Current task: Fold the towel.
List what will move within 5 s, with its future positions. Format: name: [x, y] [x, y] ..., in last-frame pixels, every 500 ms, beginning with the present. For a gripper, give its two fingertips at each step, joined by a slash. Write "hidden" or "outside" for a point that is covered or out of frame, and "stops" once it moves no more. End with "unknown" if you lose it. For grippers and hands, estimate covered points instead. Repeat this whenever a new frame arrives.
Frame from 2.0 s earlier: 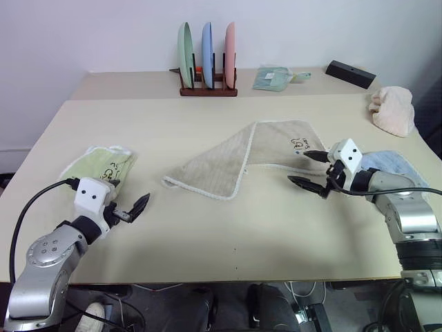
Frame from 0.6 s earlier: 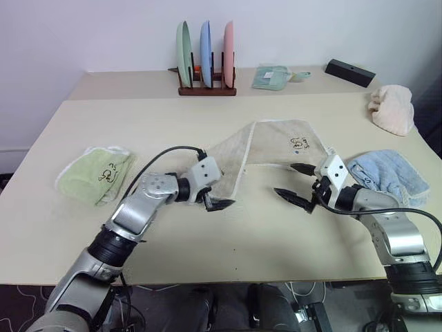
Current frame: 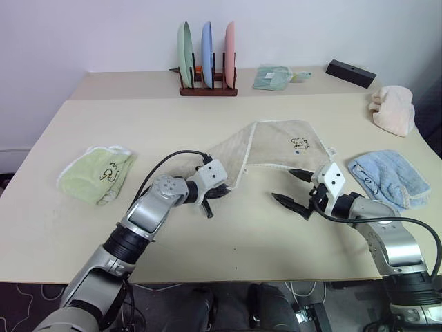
beige towel: [250, 157] [240, 165] [221, 184] [220, 184] [217, 184] [211, 183] [208, 167] [206, 103] [221, 124] [221, 164] [219, 183]
left gripper: [231, 191]/[229, 187] [191, 205]/[188, 201] [143, 224]/[139, 221] [146, 221]/[142, 218] [145, 223]/[141, 220] [146, 221]/[142, 217] [136, 189]/[133, 185] [103, 80]/[100, 75] [127, 142]/[124, 138] [129, 176]/[125, 172] [131, 183]/[127, 181]
right gripper: [271, 193]/[288, 171] [271, 187]/[289, 164] [291, 171]/[309, 145] [283, 167]/[289, 138] [283, 173]/[285, 145] [278, 166]/[273, 146] [282, 140]/[281, 136] [314, 65]/[315, 60] [322, 107]/[322, 104] [317, 142]/[317, 138] [300, 150]/[299, 147]

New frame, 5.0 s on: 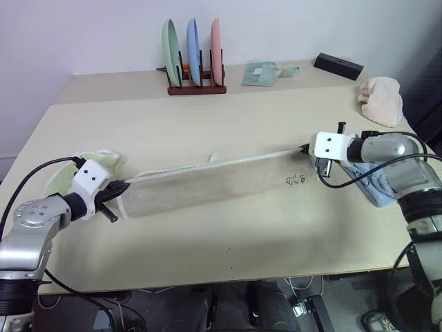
beige towel: [219, 183] [220, 180] [224, 178] [224, 178] [224, 178] [240, 177] [252, 177] [236, 181] stops
left gripper: [131, 183]/[127, 181] [135, 178]/[131, 176] [134, 168]/[110, 160] [193, 187]/[176, 169] [210, 197]/[195, 176] [206, 199]/[191, 179] [203, 196]/[187, 178] [202, 199]/[185, 182] [201, 207]/[183, 192] [196, 211]/[175, 201] [191, 213]/[167, 210]
right gripper: [300, 150]/[299, 147] [296, 150]/[295, 147] [317, 140]/[329, 116] [300, 181]/[321, 175] [296, 163]/[295, 158] [320, 164]/[319, 159] [310, 167]/[310, 162] [268, 181]/[270, 178] [274, 164]/[275, 160] [264, 163]/[271, 151] [251, 167]/[269, 141]

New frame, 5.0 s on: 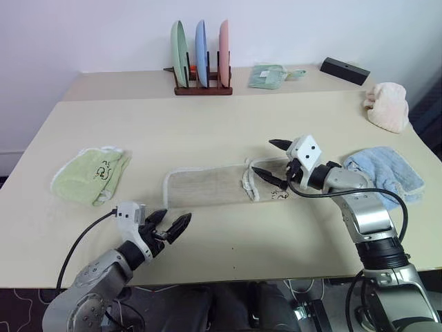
beige towel: [237, 181] [235, 181] [223, 179] [206, 178] [224, 182] [224, 182] [224, 182] [224, 184] [222, 183] [221, 183] [214, 184]
left gripper: [191, 213]/[167, 210] [187, 179]/[185, 177] [164, 181]/[163, 179] [171, 156]/[168, 154] [244, 192]/[241, 188] [242, 189]/[236, 178] [215, 162]/[213, 160] [216, 184]/[214, 182] [190, 174]/[188, 172] [196, 184]/[194, 182] [198, 185]/[196, 183]
right gripper: [251, 167]/[269, 141] [249, 172]/[265, 146] [251, 179]/[266, 152] [249, 182]/[264, 155] [258, 181]/[271, 154] [259, 171]/[270, 152] [247, 149]/[248, 146] [233, 183]/[235, 181] [255, 174]/[270, 163] [240, 186]/[249, 183] [232, 185]/[235, 183]

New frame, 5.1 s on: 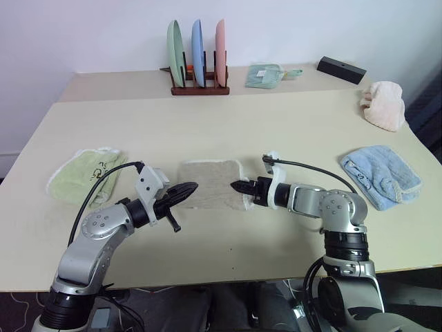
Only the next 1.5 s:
beige towel: [213, 185] [309, 142] [381, 167] [385, 169]
left gripper: [198, 185]/[196, 183] [205, 181]/[203, 179] [222, 180]/[220, 178] [224, 184]/[222, 182]
right gripper: [231, 185]/[233, 183] [326, 144]/[326, 141] [402, 180]/[402, 175] outside

